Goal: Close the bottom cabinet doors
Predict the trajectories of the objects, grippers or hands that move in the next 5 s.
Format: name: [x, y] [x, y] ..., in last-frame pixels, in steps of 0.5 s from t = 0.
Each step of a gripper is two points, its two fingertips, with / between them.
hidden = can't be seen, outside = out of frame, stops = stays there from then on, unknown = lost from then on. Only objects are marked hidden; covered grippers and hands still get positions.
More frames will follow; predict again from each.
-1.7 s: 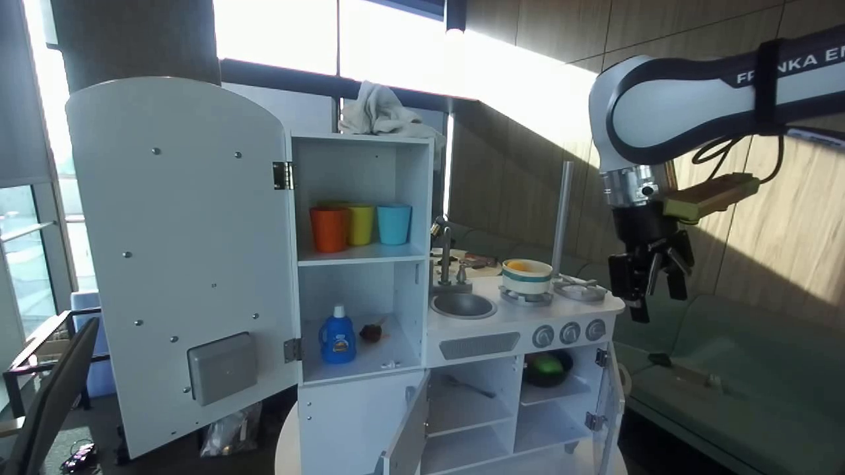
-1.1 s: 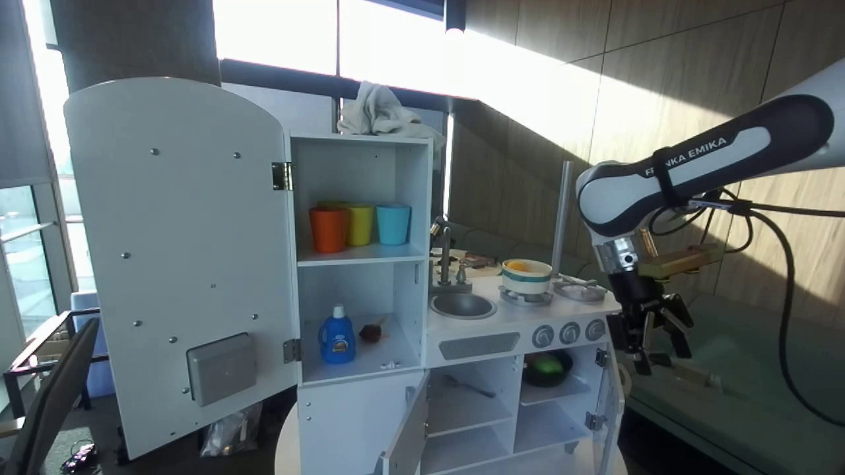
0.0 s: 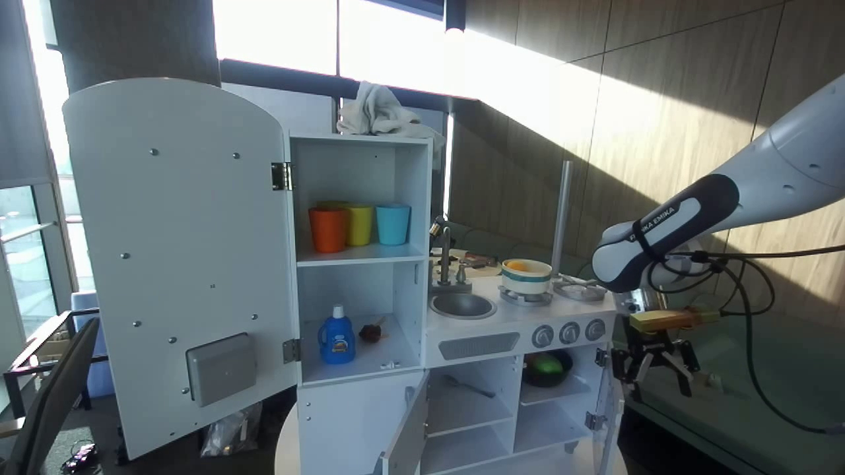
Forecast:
white oven door with window: [609, 417] [597, 417] [584, 417] [573, 416] [565, 409] [560, 401] stops
gripper: [687, 395]/[642, 402] [665, 391]/[619, 392] [637, 393]/[592, 389] [617, 388]/[573, 384] [599, 379]/[558, 376] [597, 375]/[556, 373] [604, 358]/[562, 365] [551, 355]/[518, 379] [497, 362]/[469, 394] [475, 369]/[456, 401] [463, 380]/[439, 412]

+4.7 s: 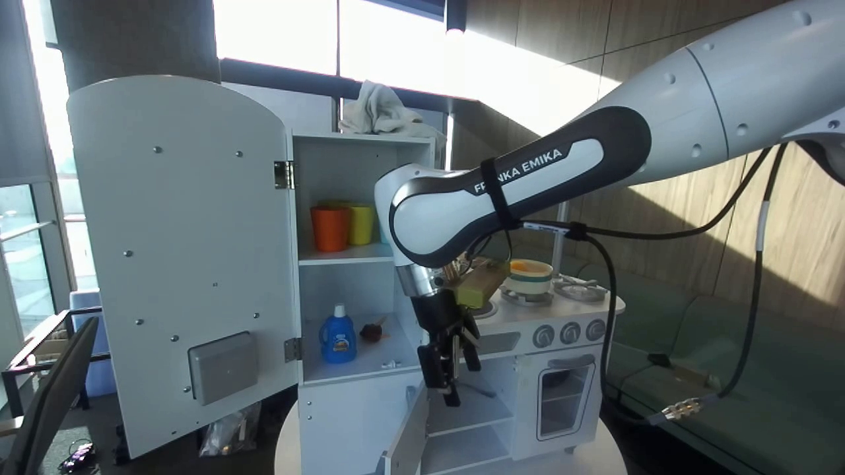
white cabinet door with gray handle: [408, 437] [408, 437] [408, 437] [408, 437] [420, 438] [454, 436] [479, 429] [483, 424] [483, 418] [483, 414] [481, 410]
gripper: [475, 370]/[456, 402] [440, 400]/[412, 435] [398, 406]/[370, 445] [388, 409]/[359, 447] [410, 412]/[383, 449] [449, 417]/[423, 454] [485, 418]/[455, 449] [503, 404]/[468, 427] [514, 404]/[473, 416] [507, 394]/[464, 394] [520, 385]/[478, 383]

